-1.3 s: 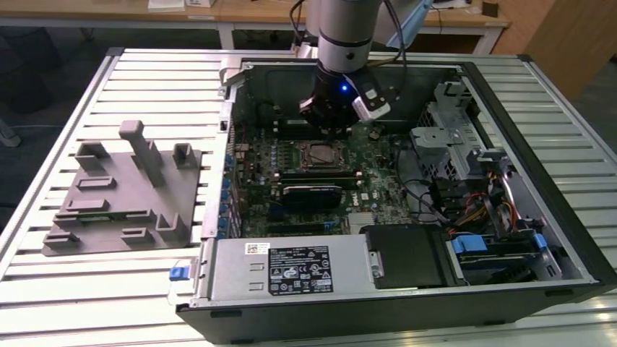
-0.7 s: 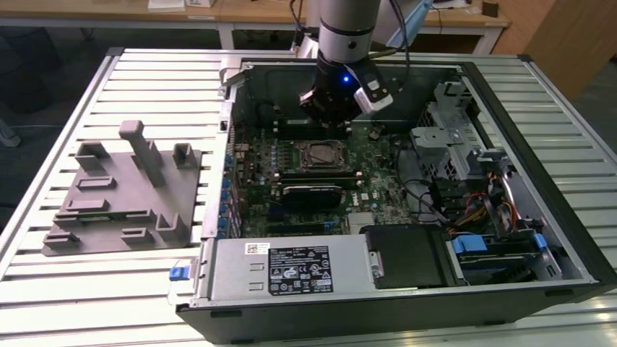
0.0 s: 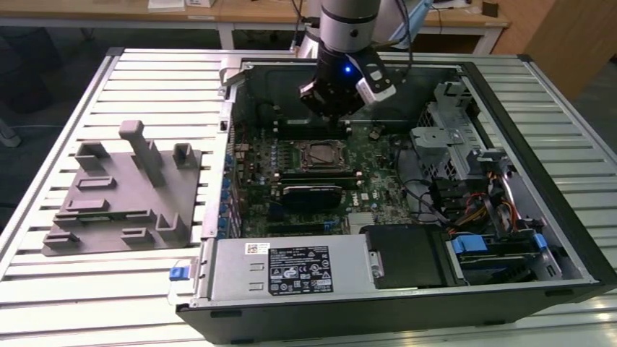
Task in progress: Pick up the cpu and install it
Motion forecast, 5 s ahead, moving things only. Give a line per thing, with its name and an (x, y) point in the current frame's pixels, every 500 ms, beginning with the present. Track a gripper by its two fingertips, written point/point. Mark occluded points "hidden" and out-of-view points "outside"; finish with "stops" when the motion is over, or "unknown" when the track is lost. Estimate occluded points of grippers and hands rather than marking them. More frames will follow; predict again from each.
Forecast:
gripper: (331, 133)/(330, 133) (331, 135)/(331, 135) (332, 139)/(331, 139) (332, 142)/(332, 142) (333, 138)/(333, 138) (334, 141)/(333, 141) (335, 147)/(334, 147) (334, 150)/(334, 150) (334, 154)/(333, 154) stops

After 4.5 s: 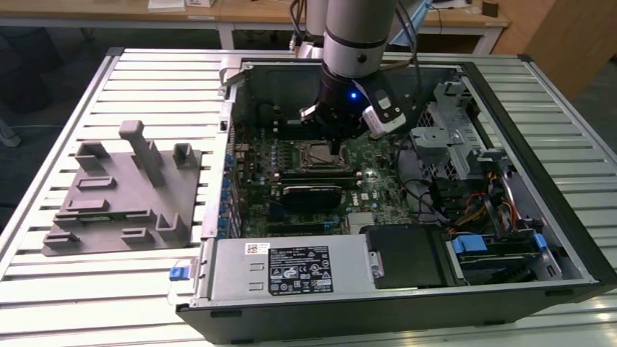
gripper: (333, 156)/(332, 156) (331, 157)/(331, 157) (326, 158)/(325, 158) (323, 162)/(322, 162) (319, 164)/(318, 164) (314, 167)/(313, 167) (313, 169)/(313, 169) (313, 172)/(312, 172) stops

